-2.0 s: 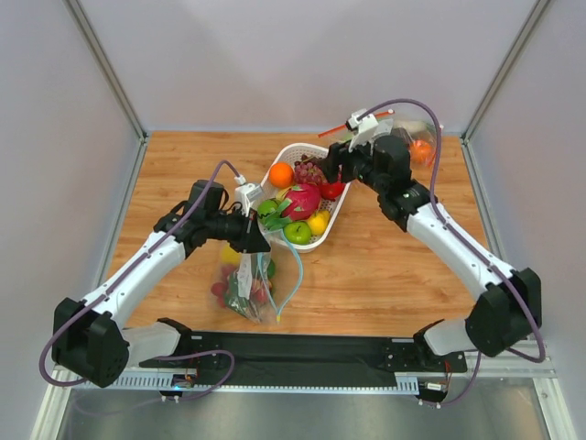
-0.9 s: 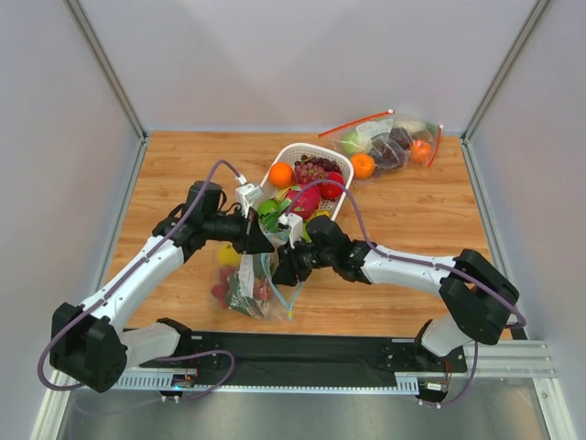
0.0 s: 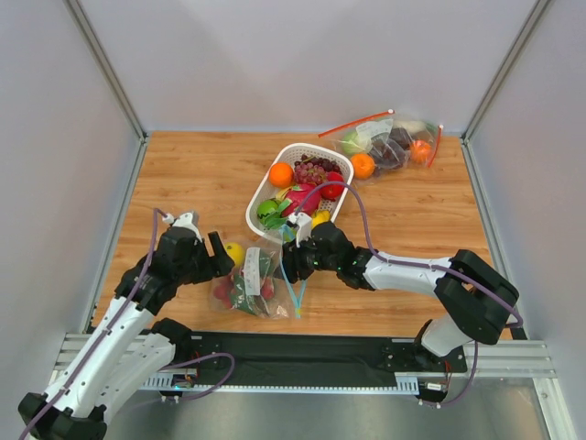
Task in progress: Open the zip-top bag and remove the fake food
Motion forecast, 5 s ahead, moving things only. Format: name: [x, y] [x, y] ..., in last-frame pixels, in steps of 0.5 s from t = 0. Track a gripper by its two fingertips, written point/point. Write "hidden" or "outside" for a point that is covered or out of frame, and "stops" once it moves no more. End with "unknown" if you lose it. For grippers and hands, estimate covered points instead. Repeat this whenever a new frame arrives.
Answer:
clear zip-top bag with blue zipper: [258, 280] [263, 276] [266, 276] [269, 280] [270, 280] [268, 276] [268, 275] [272, 275] [275, 278] stops
red lychee bunch with leaves: [244, 287] [254, 287] [257, 286] [260, 288] [262, 288] [266, 282] [277, 275] [284, 266] [306, 270] [309, 264] [302, 227]
dark green avocado: [263, 265] [266, 262] [268, 260] [271, 258] [272, 258] [274, 259] [277, 259] [277, 260] [284, 261] stops
round yellow fruit: [232, 254] [232, 256] [239, 254] [244, 255] [246, 255] [243, 255] [244, 257] [242, 255] [256, 250] stops
robot's left gripper: [208, 269]/[233, 262] [223, 297]/[236, 291] [232, 294]/[242, 289] [238, 291]/[238, 291] [238, 291]/[238, 291] [237, 290]/[237, 290] [237, 292]/[237, 292] [236, 289]/[236, 289] [245, 280]/[245, 280] [244, 275]/[244, 275] [240, 274]/[240, 274]
robot's right gripper: [273, 273]/[281, 267] [269, 272]/[277, 266] [271, 281]/[280, 273] [273, 291]/[284, 280] [281, 294]/[289, 287] [287, 276]/[296, 269] [296, 261]/[306, 255] [288, 240]/[298, 235] [302, 253]/[312, 245] [314, 261]/[323, 251] [314, 221]/[322, 210]

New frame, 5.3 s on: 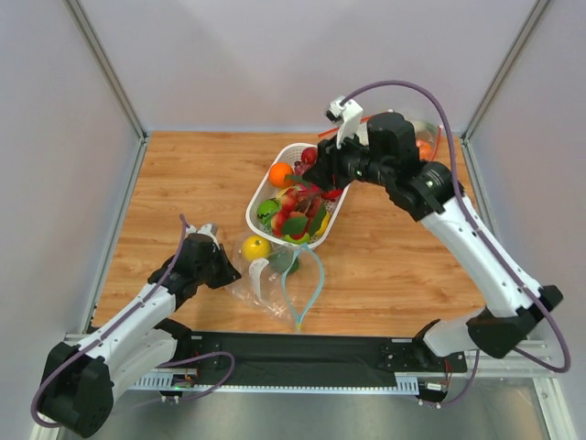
red lychee bunch with leaves: [299, 203] [309, 155] [278, 186] [271, 190] [264, 190] [271, 186] [277, 183] stops
robot's right gripper: [306, 173]/[316, 166] [306, 131]/[316, 126] [273, 161]/[281, 156] [268, 179]/[277, 175] [278, 166]/[287, 163] [285, 165]/[295, 162] [296, 162]/[306, 159] [291, 169]/[300, 166] [292, 170]/[302, 167] [290, 170]/[306, 166] [304, 168]/[323, 163]

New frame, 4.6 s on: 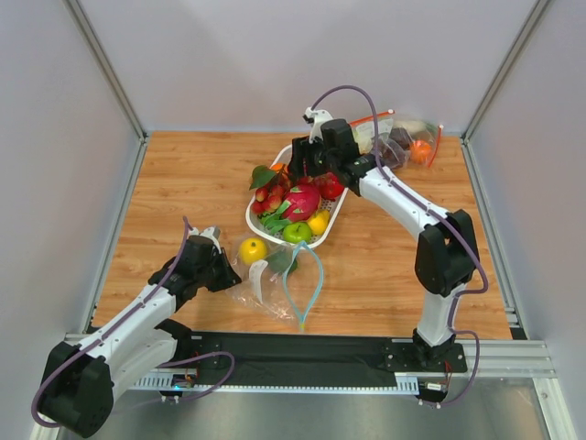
clear zip-top bag with blue zipper: [277, 280] [277, 280] [277, 280] [278, 280] [281, 280] [286, 278] [290, 283] [291, 286] [290, 285] [290, 288] [288, 289]
dark green avocado: [282, 261] [282, 261] [282, 261] [282, 261] [282, 261] [282, 262] [283, 269] [284, 274] [285, 276] [299, 283] [307, 266]
round yellow fruit: [253, 251] [253, 251] [253, 251] [253, 252] [254, 254] [253, 262] [253, 273] [253, 278] [253, 279] [256, 272] [255, 269]
robot's left gripper: [240, 279]/[240, 279] [240, 279]/[240, 279] [241, 280]/[241, 280] [241, 282]/[241, 282] [247, 286]/[247, 286] [257, 295]/[257, 295] [267, 308]/[267, 308] [272, 312]/[272, 312] [268, 309]/[268, 309] [257, 303]/[257, 303] [257, 299]/[257, 299]
robot's right gripper: [291, 167]/[308, 162] [315, 171]/[334, 166] [322, 252]/[337, 238] [301, 291]/[311, 278] [286, 281]/[298, 267] [278, 274]/[295, 258] [272, 276]/[290, 261] [264, 280]/[282, 264] [268, 282]/[285, 268] [288, 284]/[306, 269] [306, 306]/[319, 285]

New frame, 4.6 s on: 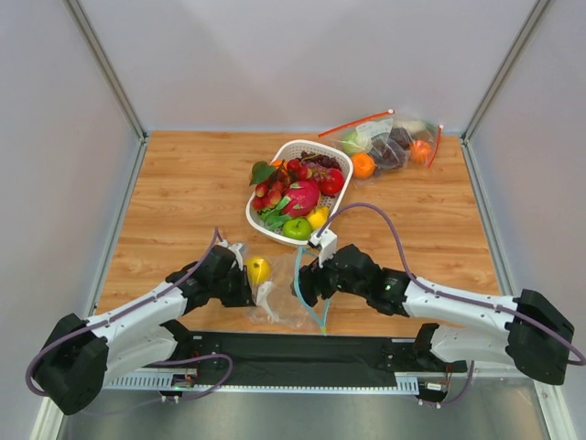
dark green avocado: [306, 286] [308, 258] [310, 230] [307, 217] [305, 221] [308, 220] stops
robot's left gripper: [256, 302]/[256, 302] [257, 299]/[257, 299] [254, 300]/[254, 300] [249, 303]/[249, 303] [248, 304]/[248, 304] [248, 304]/[248, 304] [248, 304]/[248, 304] [249, 304]/[250, 304] [237, 298]/[251, 296] [219, 287]/[239, 281] [227, 277]/[245, 268]
robot's right gripper: [293, 291]/[311, 275] [310, 300]/[324, 278] [310, 222]/[332, 207] [296, 217]/[316, 206] [293, 225]/[313, 214] [293, 224]/[318, 211] [300, 209]/[328, 195] [314, 257]/[323, 250] [304, 274]/[309, 270] [298, 279]/[304, 275] [297, 279]/[302, 275]

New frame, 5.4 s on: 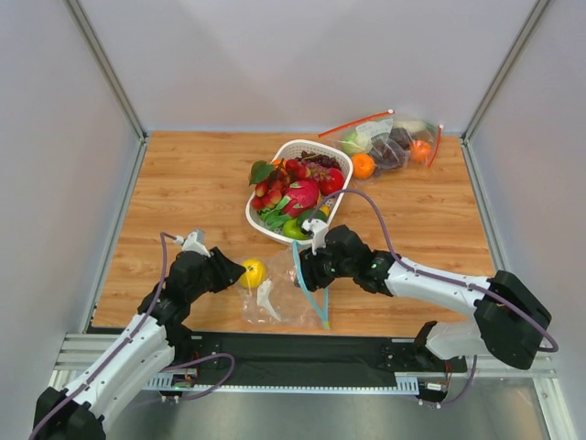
clear zip-top bag with blue zipper: [287, 289] [287, 281] [289, 278] [286, 278] [283, 279] [282, 281] [274, 285] stops
round yellow fruit: [252, 273] [262, 270] [264, 269] [267, 272] [269, 274] [272, 275] [288, 268] [337, 240] [336, 216] [332, 192] [332, 190]
robot's left gripper: [235, 272]/[244, 268] [244, 274]/[244, 274] [248, 277]/[248, 277] [250, 280]/[250, 280] [251, 280]/[251, 280] [246, 279]/[246, 279] [240, 278]/[240, 278] [236, 277]/[236, 277] stops
robot's right gripper: [295, 283]/[302, 277] [284, 278]/[297, 269] [272, 273]/[292, 262] [258, 273]/[279, 260] [252, 275]/[274, 262] [260, 273]/[278, 263] [275, 269]/[292, 258] [324, 241]/[346, 232] [333, 198]/[355, 193] [320, 184]/[340, 179] [320, 184]/[340, 180]

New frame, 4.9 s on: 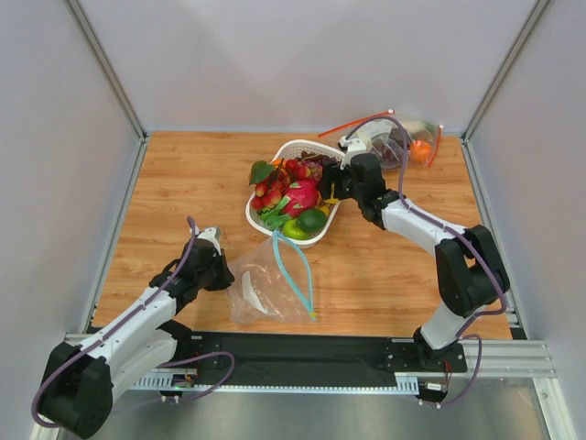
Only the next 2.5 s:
robot's left gripper: [233, 277]/[233, 277] [233, 278]/[233, 278] [233, 277]/[233, 277] [222, 272]/[241, 270] [186, 237]/[214, 233] [170, 236]/[201, 233]
robot's right gripper: [320, 184]/[340, 180] [315, 181]/[343, 176] [322, 171]/[351, 167] [359, 179]/[392, 178] [398, 211]/[434, 218] [404, 216]/[440, 224]

